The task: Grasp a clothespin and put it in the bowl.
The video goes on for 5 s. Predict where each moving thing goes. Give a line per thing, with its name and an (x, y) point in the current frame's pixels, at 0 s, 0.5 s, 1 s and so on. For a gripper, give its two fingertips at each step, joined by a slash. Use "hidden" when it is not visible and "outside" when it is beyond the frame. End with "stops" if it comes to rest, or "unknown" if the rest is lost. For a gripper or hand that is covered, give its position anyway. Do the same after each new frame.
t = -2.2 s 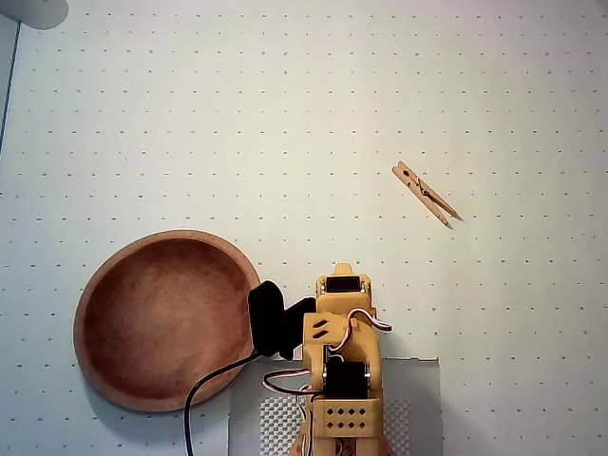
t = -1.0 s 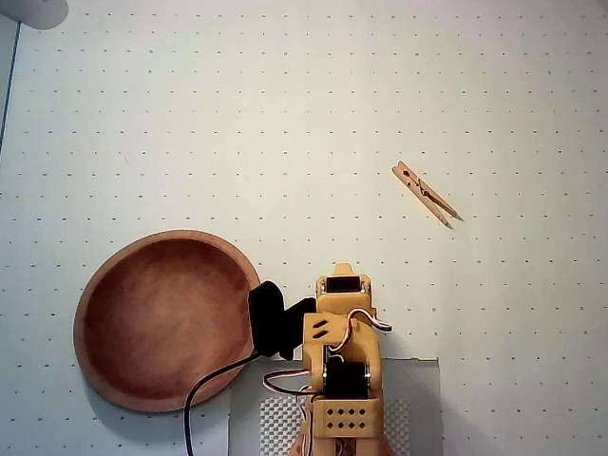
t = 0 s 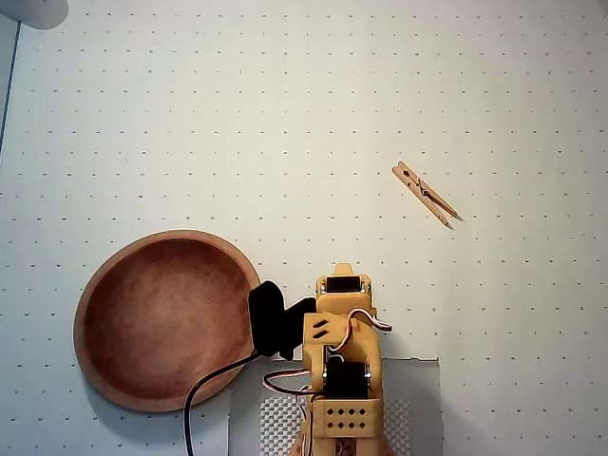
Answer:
gripper: (341, 268)/(341, 268) (338, 246)/(338, 246) (391, 193)/(391, 193) (429, 210)/(429, 210) (415, 255)/(415, 255) (409, 270)/(409, 270) (431, 201)/(431, 201) (407, 190)/(407, 190) (409, 183)/(409, 183) (406, 188)/(406, 188) (401, 189)/(401, 189)

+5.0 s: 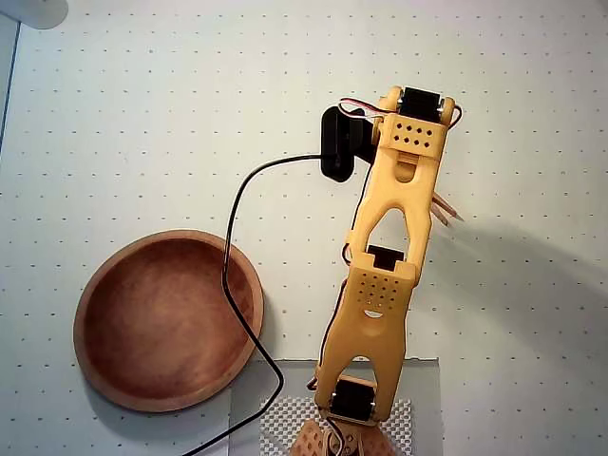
gripper: (401, 189)/(401, 189) (379, 179)/(379, 179) (339, 179)/(339, 179) (338, 163)/(338, 163) (305, 155)/(305, 155) (267, 161)/(267, 161) (261, 162)/(261, 162) (262, 161)/(262, 161) (259, 164)/(259, 164) (266, 156)/(266, 156) (331, 148)/(331, 148)

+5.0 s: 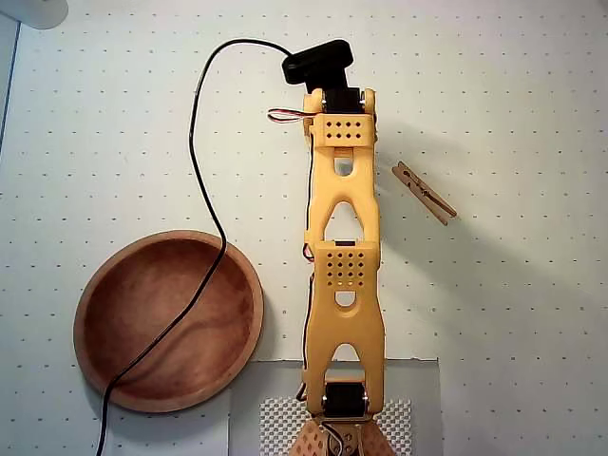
gripper: (331, 148)/(331, 148) (366, 149)/(366, 149) (397, 154)/(397, 154) (402, 156)/(451, 140) (437, 164)/(506, 150) (438, 164)/(507, 151) (433, 165)/(492, 127) (433, 170)/(481, 122) (473, 187)/(530, 145) (465, 183)/(520, 140) (393, 161)/(434, 107)

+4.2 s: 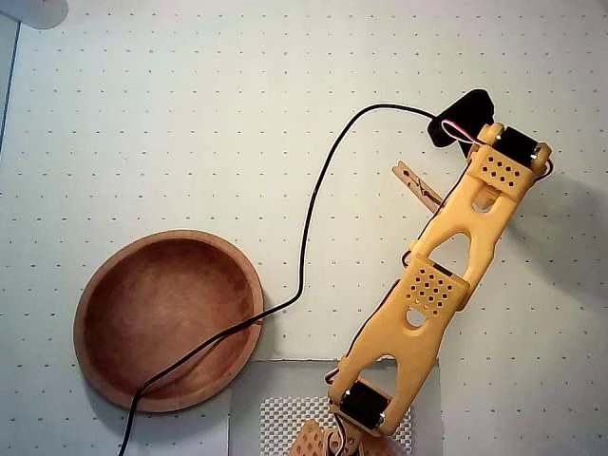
gripper: (488, 194)/(547, 155) (435, 172)/(484, 123) (377, 158)/(413, 102) (384, 159)/(411, 98) (407, 146)/(439, 84) (407, 146)/(444, 87) (412, 146)/(459, 94) (415, 147)/(466, 99) (390, 142)/(437, 90) (377, 140)/(421, 87) (374, 140)/(419, 87)

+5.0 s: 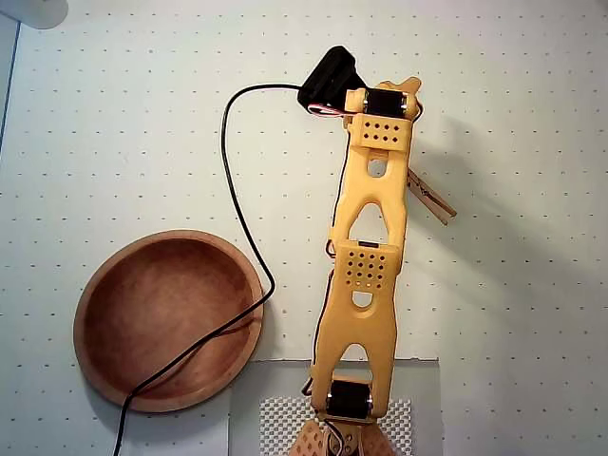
gripper: (374, 140)/(419, 87) (415, 147)/(467, 99) (439, 150)/(494, 106) (443, 137)/(500, 92) (459, 143)/(518, 100) (404, 128)/(454, 77) (359, 122)/(401, 66) (353, 122)/(393, 65) (387, 126)/(415, 62) (412, 160)/(393, 92) (451, 175)/(385, 144)

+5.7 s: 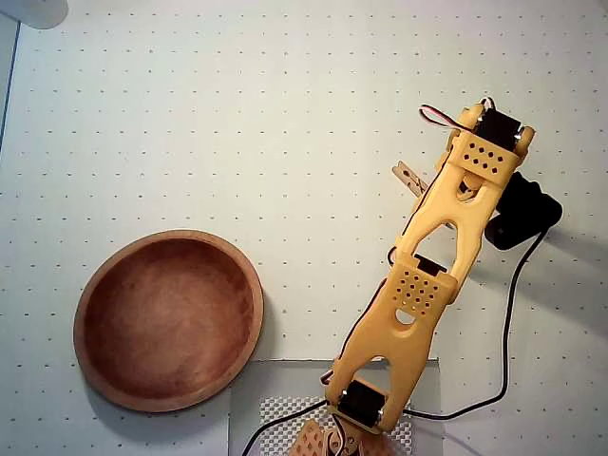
wooden clothespin: (427, 194) (427, 194) (431, 194) (438, 195) (438, 195) (438, 195) (439, 194) (443, 191) (445, 190) (369, 164) (309, 143)
gripper: (481, 181)/(414, 211) (448, 190)/(394, 233) (436, 210)/(385, 250) (459, 184)/(404, 226) (465, 187)/(409, 228) (461, 207)/(405, 242) (461, 208)/(415, 235) (458, 210)/(449, 216) (460, 207)/(451, 212) (410, 157)/(400, 164) (296, 180)/(287, 189)

